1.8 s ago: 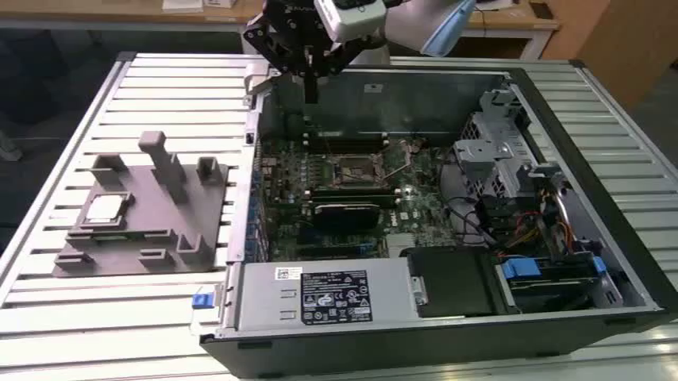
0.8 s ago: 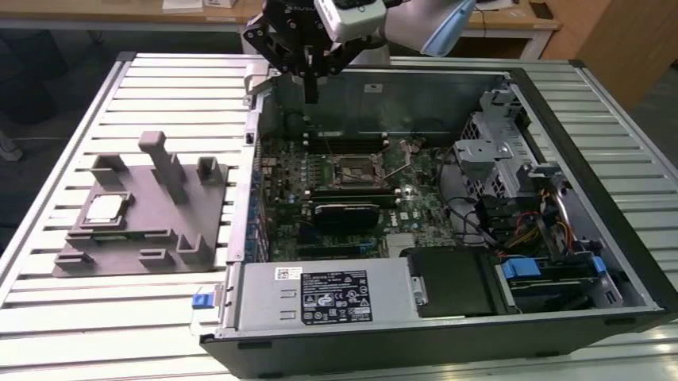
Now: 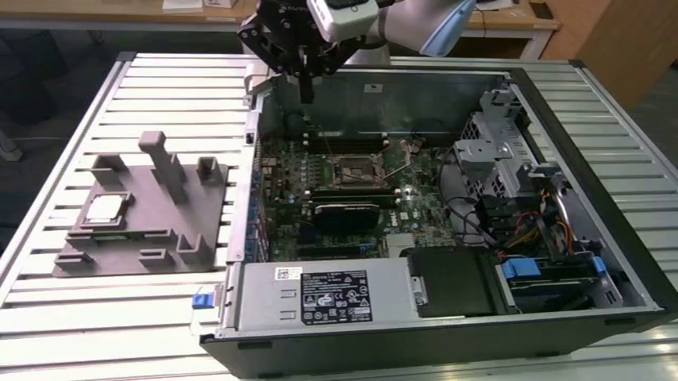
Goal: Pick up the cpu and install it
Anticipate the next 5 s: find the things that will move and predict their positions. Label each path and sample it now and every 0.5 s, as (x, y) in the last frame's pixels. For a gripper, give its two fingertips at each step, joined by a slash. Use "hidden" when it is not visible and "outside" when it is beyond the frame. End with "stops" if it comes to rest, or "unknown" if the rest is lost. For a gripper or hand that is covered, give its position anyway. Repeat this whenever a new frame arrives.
gripper: (307, 99)/(307, 99) (300, 99)/(299, 99) (291, 99)/(291, 99) (281, 99)/(281, 99) (271, 100)/(271, 100) (264, 100)/(264, 100) (257, 100)/(257, 100) (249, 101)/(249, 101) (242, 101)/(241, 101) (235, 102)/(235, 102) (229, 103)/(228, 103)

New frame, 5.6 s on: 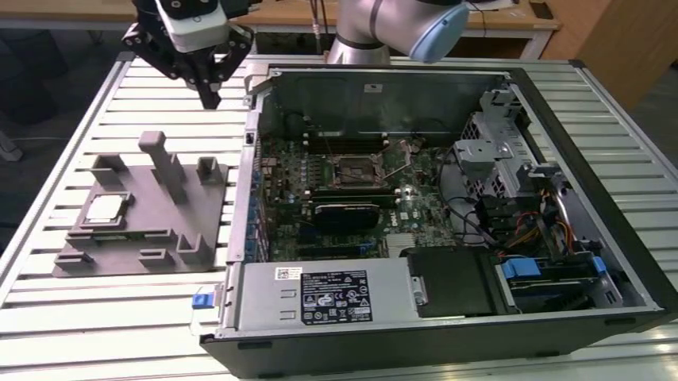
gripper: (215, 105)/(214, 105) (204, 107)/(203, 107) (192, 108)/(191, 108) (179, 110)/(178, 110) (166, 112)/(166, 112) (157, 115)/(156, 115) (148, 117)/(148, 117) (141, 121)/(140, 120) (134, 124)/(134, 124) (128, 127)/(128, 127) (122, 130)/(121, 130)

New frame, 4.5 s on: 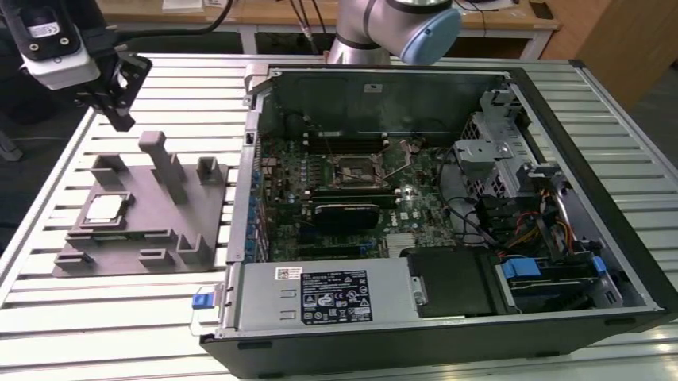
gripper: (128, 127)/(128, 127) (122, 130)/(121, 130) (116, 134)/(115, 134) (112, 137)/(112, 137) (109, 140)/(109, 140) (105, 142)/(105, 142) (103, 143)/(103, 143) (103, 144)/(103, 144) (103, 144)/(102, 144) stops

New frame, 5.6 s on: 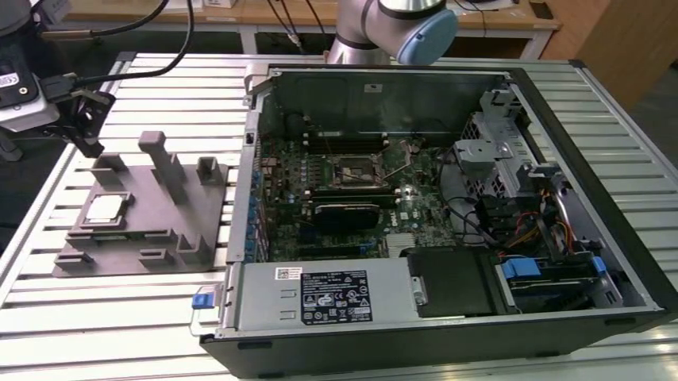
gripper: (98, 153)/(97, 153) (97, 157)/(96, 157) (96, 162)/(96, 162) (95, 166)/(95, 166) (95, 170)/(94, 170) (95, 174)/(94, 174) (95, 178)/(95, 178) (96, 183)/(95, 183) (96, 186)/(96, 186) (98, 190)/(97, 190) (99, 193)/(99, 193)

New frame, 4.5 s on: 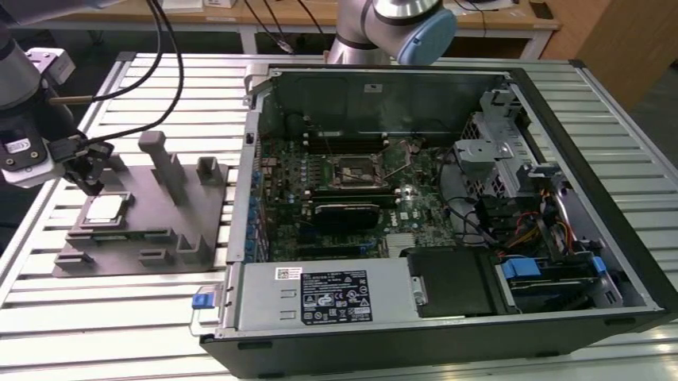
gripper: (98, 190)/(97, 190) (99, 193)/(99, 193) (101, 197)/(100, 197) (102, 199)/(102, 199) (103, 202)/(103, 202) (105, 203)/(104, 203) (105, 204)/(105, 204) (106, 205)/(105, 205) (106, 206)/(105, 206) (109, 206)/(102, 206) (116, 205)/(95, 206)

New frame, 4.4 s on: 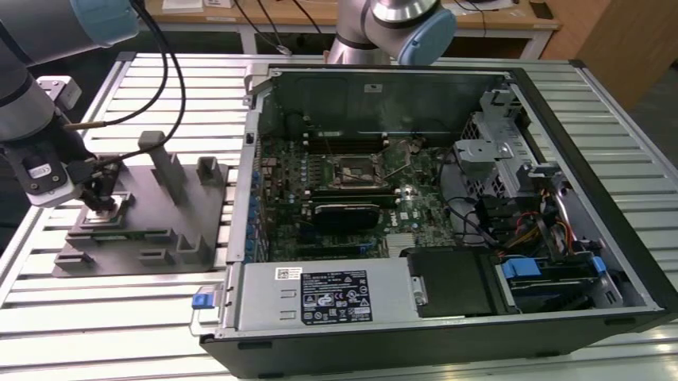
gripper: (108, 206)/(103, 206) (115, 205)/(96, 206) (121, 204)/(88, 205) (123, 204)/(87, 205) (123, 205)/(87, 206) stops

